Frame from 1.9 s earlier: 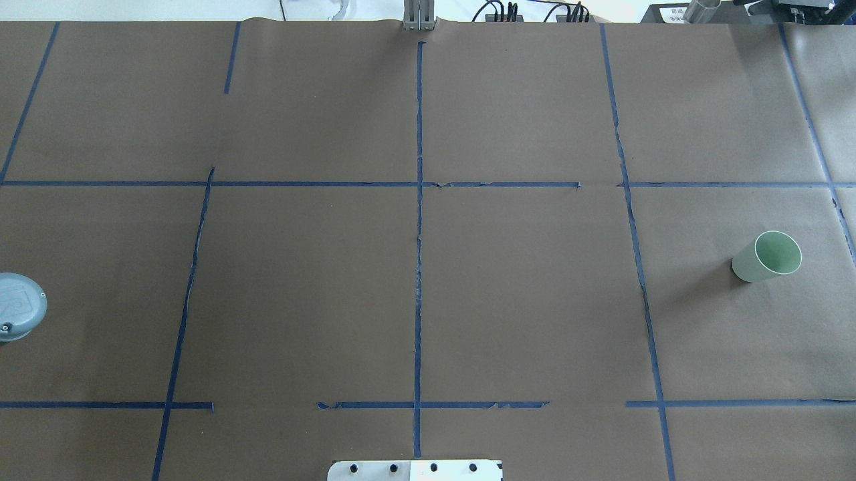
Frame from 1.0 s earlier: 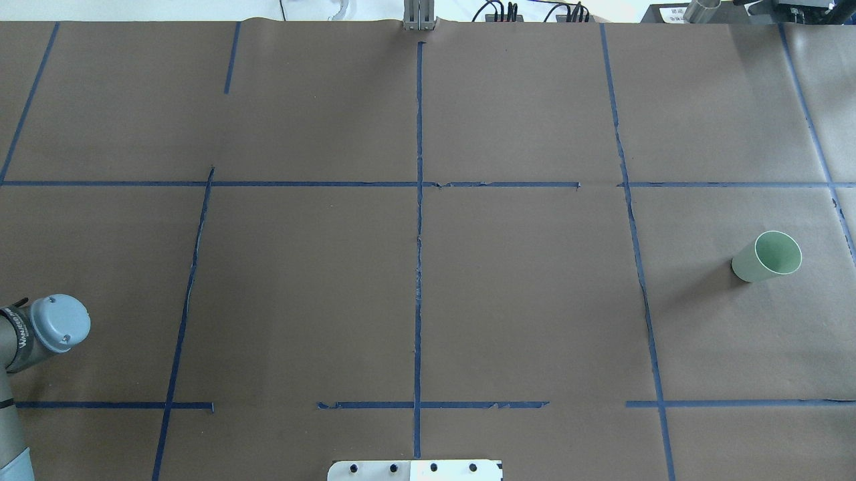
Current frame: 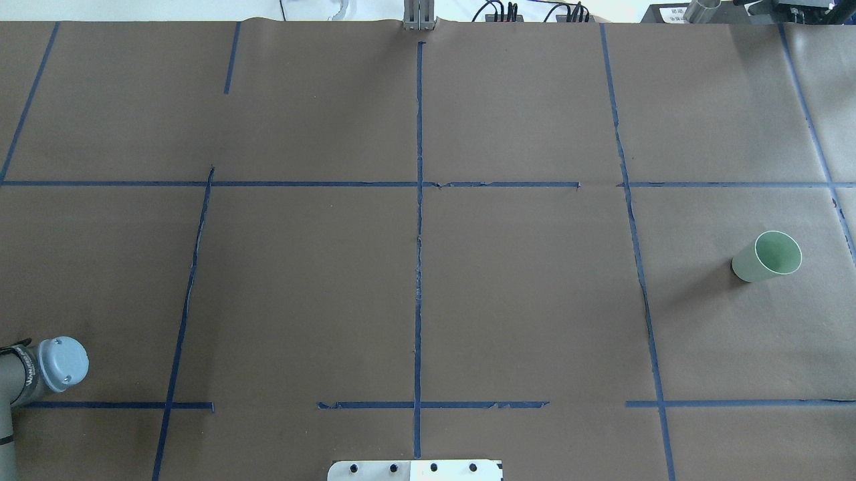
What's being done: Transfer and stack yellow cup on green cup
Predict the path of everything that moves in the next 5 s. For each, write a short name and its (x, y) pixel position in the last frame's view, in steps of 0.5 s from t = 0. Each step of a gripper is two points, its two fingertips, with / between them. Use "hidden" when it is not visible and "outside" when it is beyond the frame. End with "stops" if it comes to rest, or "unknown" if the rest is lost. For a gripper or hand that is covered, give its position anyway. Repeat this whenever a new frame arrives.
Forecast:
yellow cup: hidden hidden hidden hidden hidden hidden hidden (204, 135) (269, 146) (353, 183) (407, 218)
robot's left gripper: outside outside outside outside outside outside (75, 169)/(116, 158) (182, 123)/(222, 124) (252, 130)/(289, 144) (343, 166)/(372, 193) (402, 205)/(432, 234)
robot's right gripper: outside outside outside outside outside outside (854, 245)/outside (825, 238)/outside (776, 232)/(808, 218) (687, 201)/(724, 195) (565, 194)/(611, 199)

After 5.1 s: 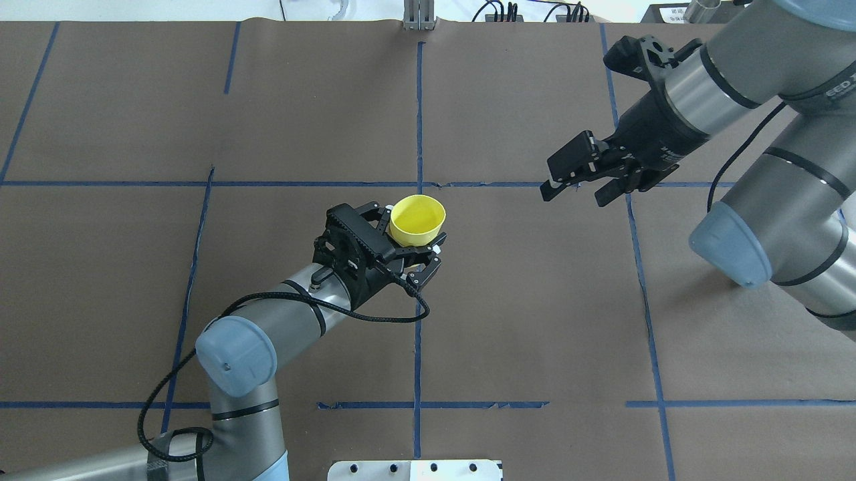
yellow cup: (416, 224) (424, 222) (429, 228) (437, 236) (447, 241) (450, 243) (449, 242) (456, 236) (464, 229) (529, 226) (651, 225)
robot's left gripper: (408, 207)/(439, 235) (419, 205)/(451, 231) (424, 211)/(456, 237) (431, 218)/(463, 246) (443, 224)/(473, 254) (444, 223)/(475, 254) (444, 223)/(475, 254) (440, 221)/(477, 259) stops
robot's right gripper: (546, 197)/(593, 203) (496, 210)/(549, 219) (471, 207)/(524, 217) (457, 210)/(510, 220) (448, 230)/(501, 238) (446, 239)/(498, 246) (457, 243)/(482, 246) (468, 244)/(470, 245) (471, 240)/(474, 240) (516, 217)/(518, 217) (653, 194)/(656, 194)

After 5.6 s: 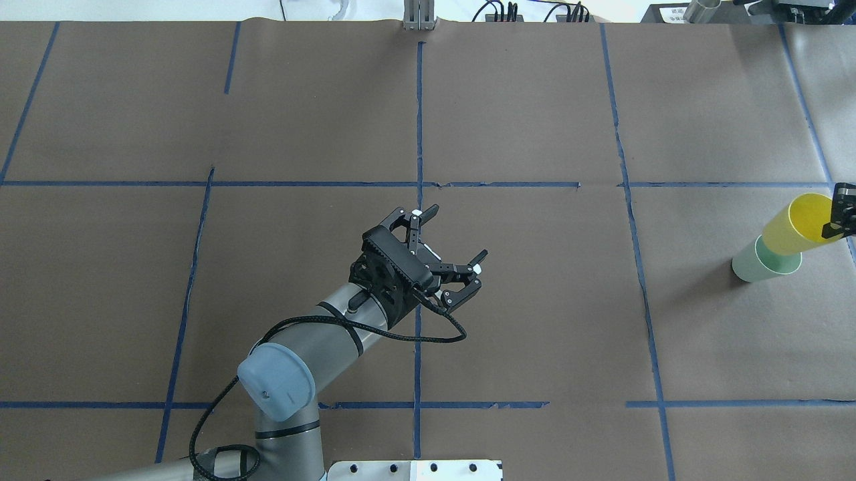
yellow cup: (800, 224) (789, 241) (779, 257) stops
robot's left gripper: (438, 211)/(483, 253) (437, 212)/(483, 253) (437, 212)/(482, 253) (436, 203)/(482, 243) (425, 155)/(476, 185) (368, 129)/(418, 155) (231, 99)/(281, 117) (78, 60)/(131, 82) outside outside outside
robot's right gripper: (807, 235)/(809, 236) (824, 254)/(827, 255) (820, 253)/(828, 257) (803, 241)/(851, 260) (816, 218)/outside (848, 201)/outside outside outside outside stops

